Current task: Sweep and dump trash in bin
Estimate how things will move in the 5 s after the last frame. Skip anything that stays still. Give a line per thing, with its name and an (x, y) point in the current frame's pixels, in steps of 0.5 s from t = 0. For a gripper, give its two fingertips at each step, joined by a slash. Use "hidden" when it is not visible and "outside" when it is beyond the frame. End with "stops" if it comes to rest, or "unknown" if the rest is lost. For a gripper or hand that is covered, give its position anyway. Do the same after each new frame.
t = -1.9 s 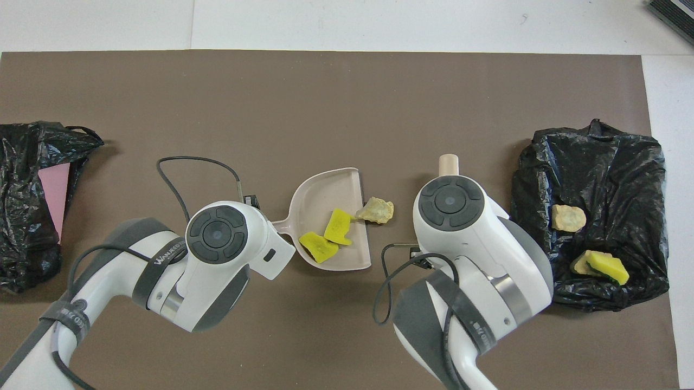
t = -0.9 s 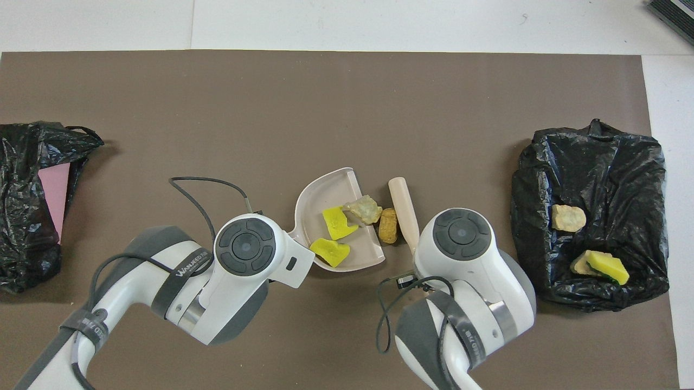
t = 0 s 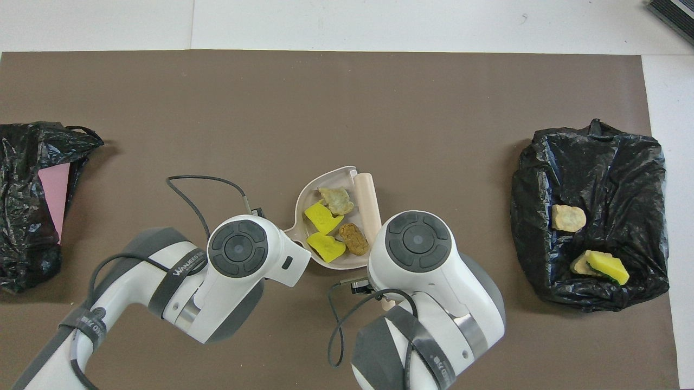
beige dustpan: (327, 221) (304, 197) (280, 184) (219, 177) (127, 178) (35, 196) (2, 191) hidden hidden hidden hidden
beige hand brush: (373, 226) (362, 241) (353, 263) (337, 305) (335, 328) (335, 338) stops
yellow L-shaped sponge piece: (322, 218) (305, 194) (276, 180) (218, 171) (131, 171) hidden hidden hidden hidden hidden hidden
yellow sponge chunk: (326, 247) (307, 223) (277, 212) (215, 203) (124, 204) hidden hidden hidden hidden hidden hidden
pale crumpled scrap: (336, 199) (319, 176) (291, 163) (235, 154) (151, 155) (45, 174) hidden hidden hidden hidden hidden
brown nugget: (352, 238) (334, 216) (305, 205) (245, 200) (156, 203) (46, 222) hidden hidden hidden hidden hidden
robot's left gripper: (271, 248)/(267, 235) (250, 224)/(246, 210) (216, 207)/(213, 192) (146, 193)/(145, 178) (52, 186)/(53, 170) outside outside outside outside outside outside
robot's right gripper: (391, 285)/(378, 287) (375, 302)/(362, 303) (364, 325)/(351, 326) (348, 367)/(335, 369) outside outside (355, 361)/(323, 359) (418, 254)/(372, 246) (493, 189)/(441, 179) (548, 180)/(492, 166) (598, 177)/(536, 166)

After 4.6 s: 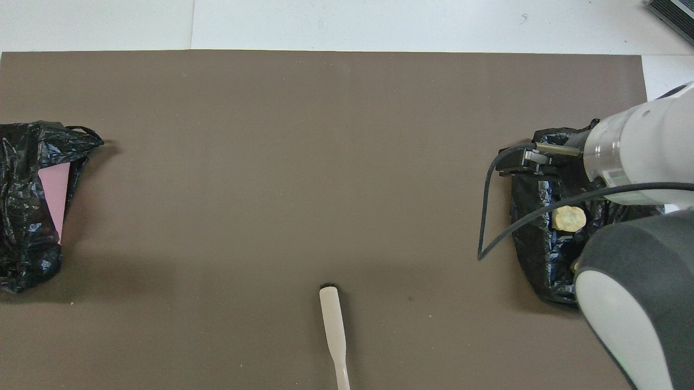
beige dustpan: hidden hidden (35, 174) (108, 165) (185, 154) (242, 150) (295, 150) (319, 163) (323, 168) stops
robot's left gripper: outside outside outside (51, 222)/(36, 211) (147, 218)/(130, 210) (223, 214)/(206, 210) (295, 204)/(281, 203) (327, 213)/(313, 212) (329, 201)/(291, 204) (272, 163)/(229, 172) (193, 150)/(145, 157)
robot's right gripper: (562, 182)/(503, 169) (614, 175)/(551, 164) (646, 178)/(581, 168) (656, 185)/(592, 179) stops

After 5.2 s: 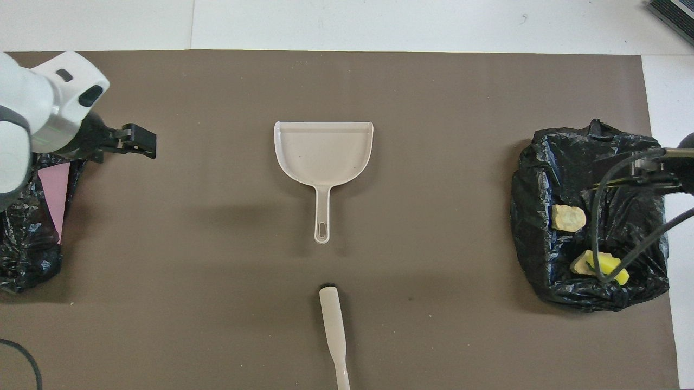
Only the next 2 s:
robot's left gripper: (148, 152)/(99, 156) (86, 161)/(31, 166) (80, 182)/(23, 184) (70, 188)/(10, 189) (70, 188)/(10, 188)

